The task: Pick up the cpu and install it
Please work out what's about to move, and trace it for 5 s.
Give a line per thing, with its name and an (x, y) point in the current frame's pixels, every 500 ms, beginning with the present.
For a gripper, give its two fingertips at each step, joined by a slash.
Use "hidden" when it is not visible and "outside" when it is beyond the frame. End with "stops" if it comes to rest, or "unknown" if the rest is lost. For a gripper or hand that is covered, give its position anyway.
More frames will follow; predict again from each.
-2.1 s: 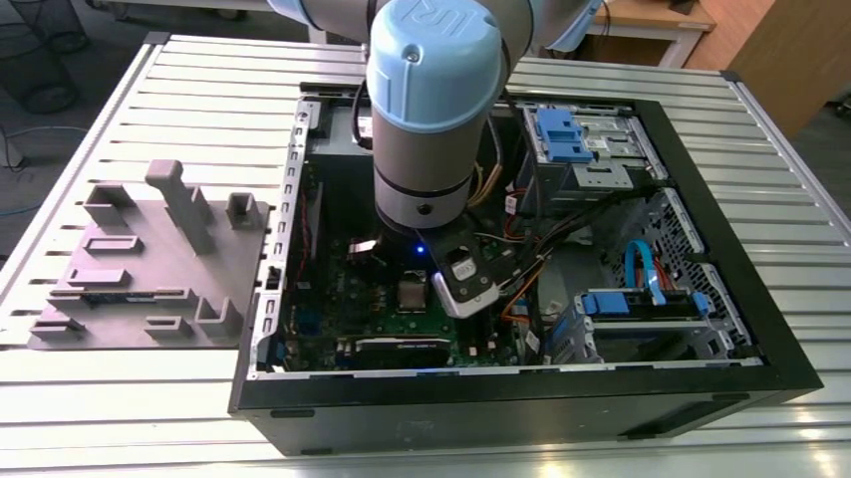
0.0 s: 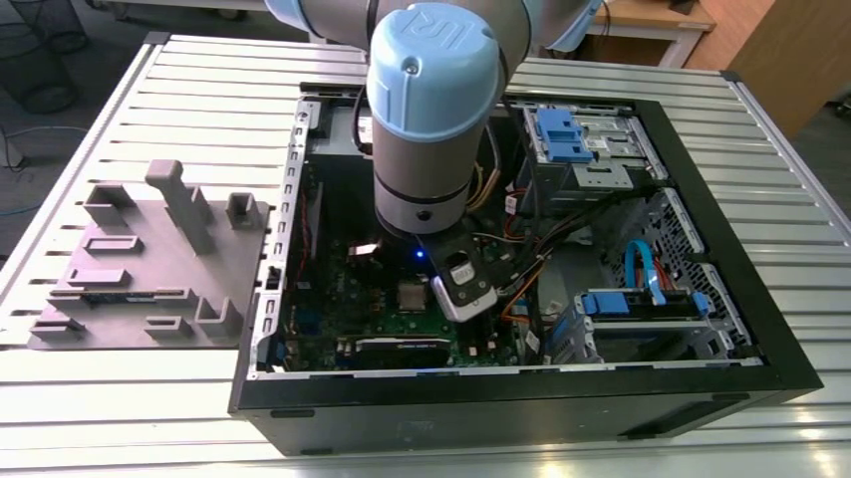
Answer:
gripper: (436, 302)/(402, 303) (438, 302)/(399, 303) (438, 301)/(399, 302) (439, 297)/(399, 298) (439, 296)/(399, 297) (439, 296)/(400, 296) (431, 296)/(408, 297) (422, 296)/(417, 297) stops

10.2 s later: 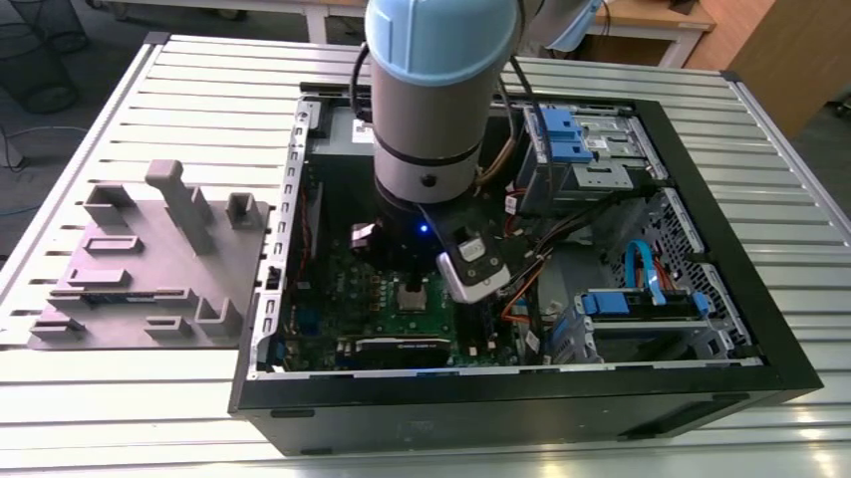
gripper: (421, 289)/(420, 289) (422, 284)/(420, 284) (422, 283)/(420, 283) (422, 283)/(421, 283) (425, 283)/(424, 283) (426, 283)/(425, 283) (426, 283)/(425, 283) (429, 283)/(427, 283) (437, 283)/(435, 283) (447, 283)/(446, 283) (451, 282)/(449, 282)

